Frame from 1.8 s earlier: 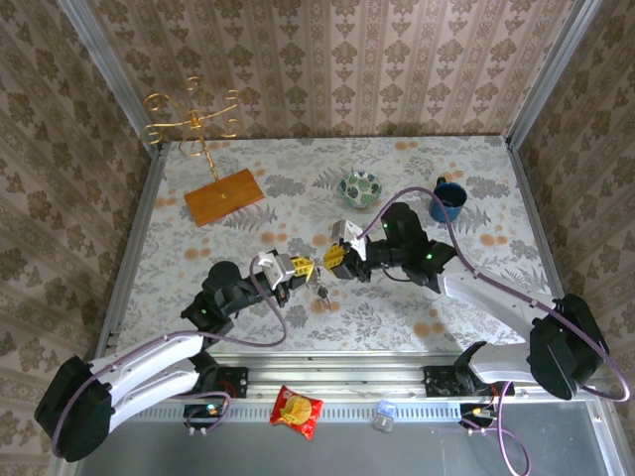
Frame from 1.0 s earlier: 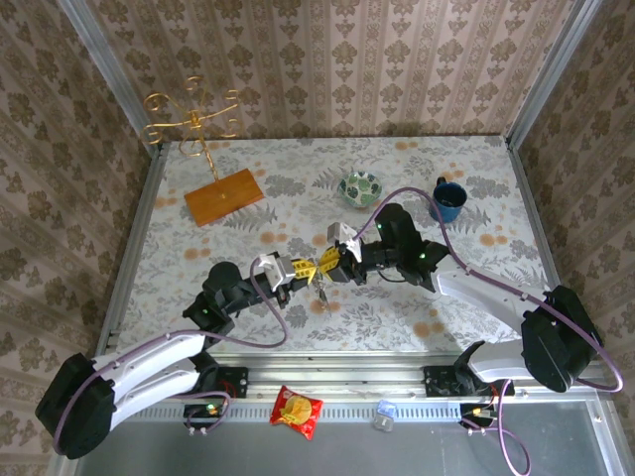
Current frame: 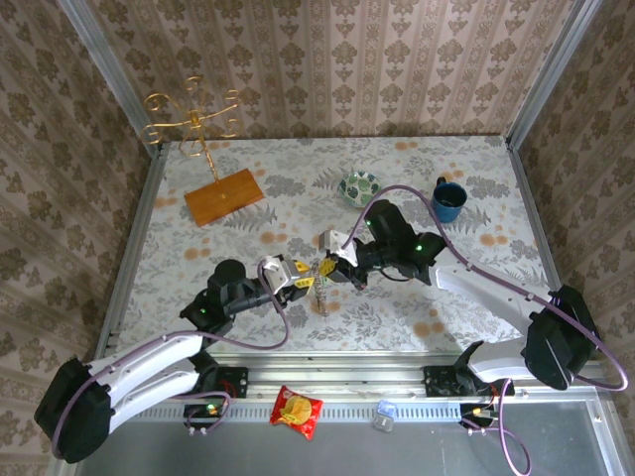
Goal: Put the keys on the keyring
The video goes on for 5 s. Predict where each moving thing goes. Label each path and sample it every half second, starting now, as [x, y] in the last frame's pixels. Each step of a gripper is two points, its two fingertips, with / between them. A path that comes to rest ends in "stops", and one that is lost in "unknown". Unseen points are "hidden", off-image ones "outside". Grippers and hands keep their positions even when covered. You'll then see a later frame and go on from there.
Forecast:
robot's left gripper: [309, 270]/[314, 278] [312, 271]/[315, 279] [315, 275]/[315, 275] [315, 269]/[316, 269] [316, 268]/[316, 268] [316, 268]/[316, 269] [318, 271]/[318, 272] [320, 274]/[321, 275] stops
robot's right gripper: [321, 274]/[321, 273] [318, 277]/[318, 276] [322, 281]/[322, 270] [326, 275]/[328, 268] [326, 270]/[326, 268] [324, 274]/[324, 273] [331, 270]/[332, 262] [327, 277]/[328, 270] stops

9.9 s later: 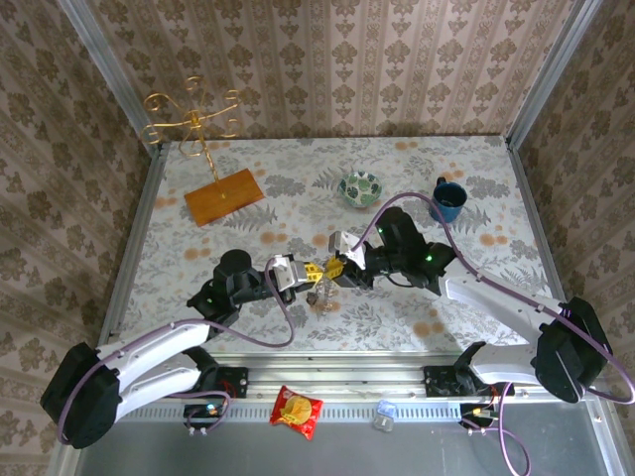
key with black tag: [313, 297] [321, 298] [327, 300] [329, 300] [326, 299] [322, 299] [319, 297] [322, 298] [319, 301] [324, 300] [327, 299]

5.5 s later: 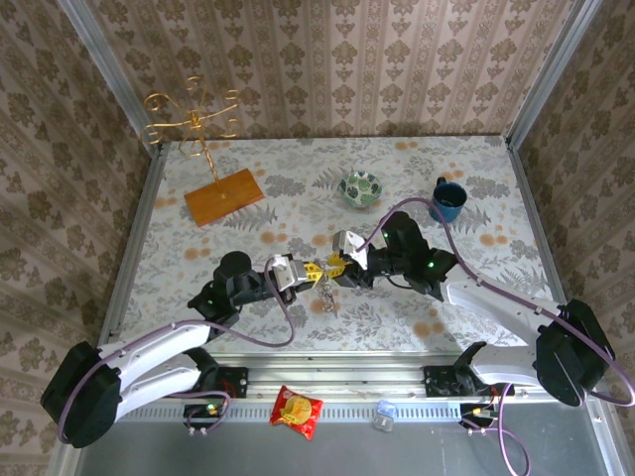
robot's right gripper: [327, 274]/[329, 264] [324, 275]/[325, 273] [326, 273]/[326, 272] [326, 274]/[326, 273] [330, 278]/[330, 277] [329, 277]/[329, 277] [333, 280]/[333, 271] [324, 276]/[325, 270] [327, 276]/[327, 275] [327, 278]/[327, 277] [334, 281]/[335, 272]

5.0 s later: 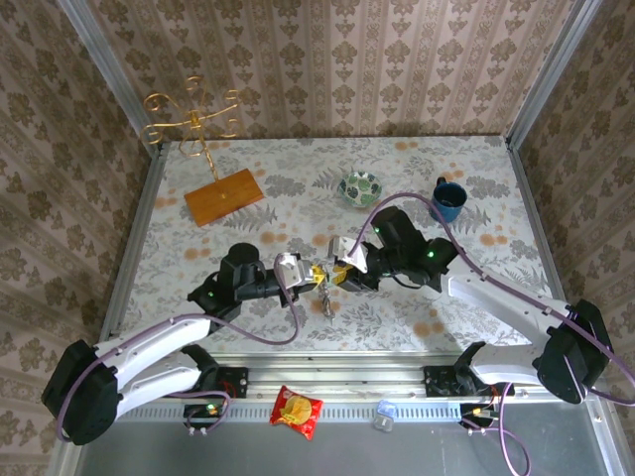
metal keyring plate: [324, 293] [325, 291] [325, 289] [325, 289] [326, 288] [328, 287] [324, 288] [309, 291] [294, 294] [302, 295] [310, 296]
key with green tag: [327, 276] [327, 275] [327, 275] [326, 273] [327, 272] [329, 273] [332, 275] [334, 277] [335, 280] [343, 280] [351, 280]
key with black tag: [326, 303] [326, 302] [326, 300] [327, 299] [329, 298] [332, 297] [333, 293] [330, 290] [326, 287] [332, 291] [338, 296]
robot's left gripper: [323, 275]/[323, 276] [323, 275]/[323, 275] [323, 273]/[324, 273] [323, 271]/[324, 271] [322, 271]/[322, 272] [317, 263]/[322, 277] [247, 227]/[272, 242] [197, 230]/[227, 232] [198, 236]/[229, 236] [189, 236]/[228, 235] [178, 236]/[217, 232]
robot's right gripper: [334, 282]/[335, 272] [331, 277]/[332, 272] [331, 287]/[333, 274] [326, 277]/[327, 273] [331, 272]/[332, 272] [333, 269]/[333, 269] [316, 275]/[316, 275] [270, 277]/[271, 276] [327, 276]/[327, 275] [362, 283]/[362, 281] [382, 248]/[389, 237]

